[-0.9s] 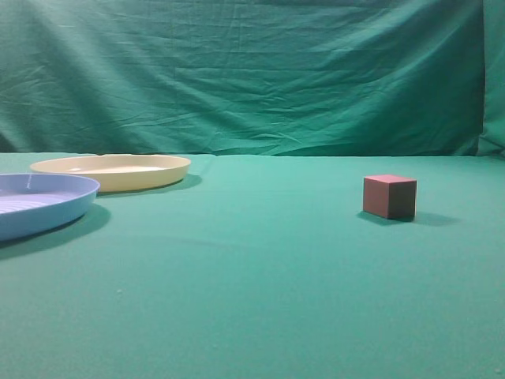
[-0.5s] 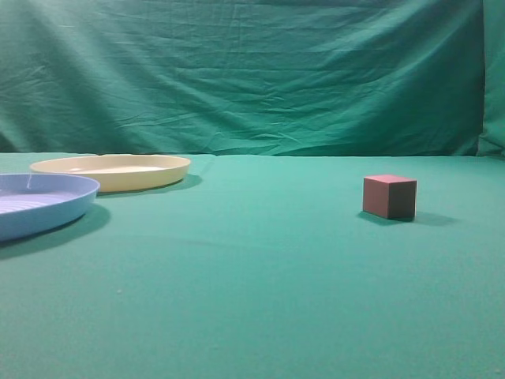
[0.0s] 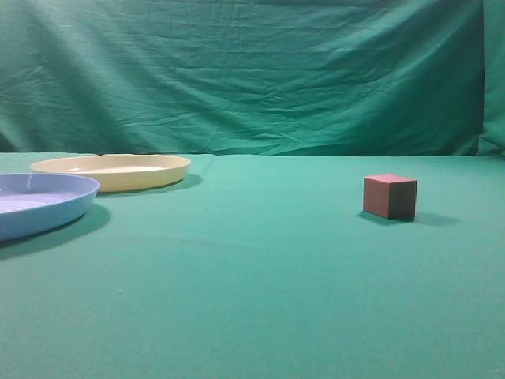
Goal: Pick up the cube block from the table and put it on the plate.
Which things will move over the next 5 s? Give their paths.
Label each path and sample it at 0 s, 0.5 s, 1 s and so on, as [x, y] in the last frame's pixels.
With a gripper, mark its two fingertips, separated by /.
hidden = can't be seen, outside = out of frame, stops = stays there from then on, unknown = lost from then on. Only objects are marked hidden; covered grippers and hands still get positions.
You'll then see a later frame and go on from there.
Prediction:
red cube block: [390, 197] [390, 197] [390, 197] [390, 197] [383, 190] [338, 171] [254, 169] [169, 167] [125, 166] stops
black robot gripper: outside outside outside [421, 105]/[465, 104] [362, 187]/[416, 177] [332, 179]/[361, 173] [243, 157]/[288, 153] [154, 135]/[214, 133] [108, 123]/[176, 123] outside outside

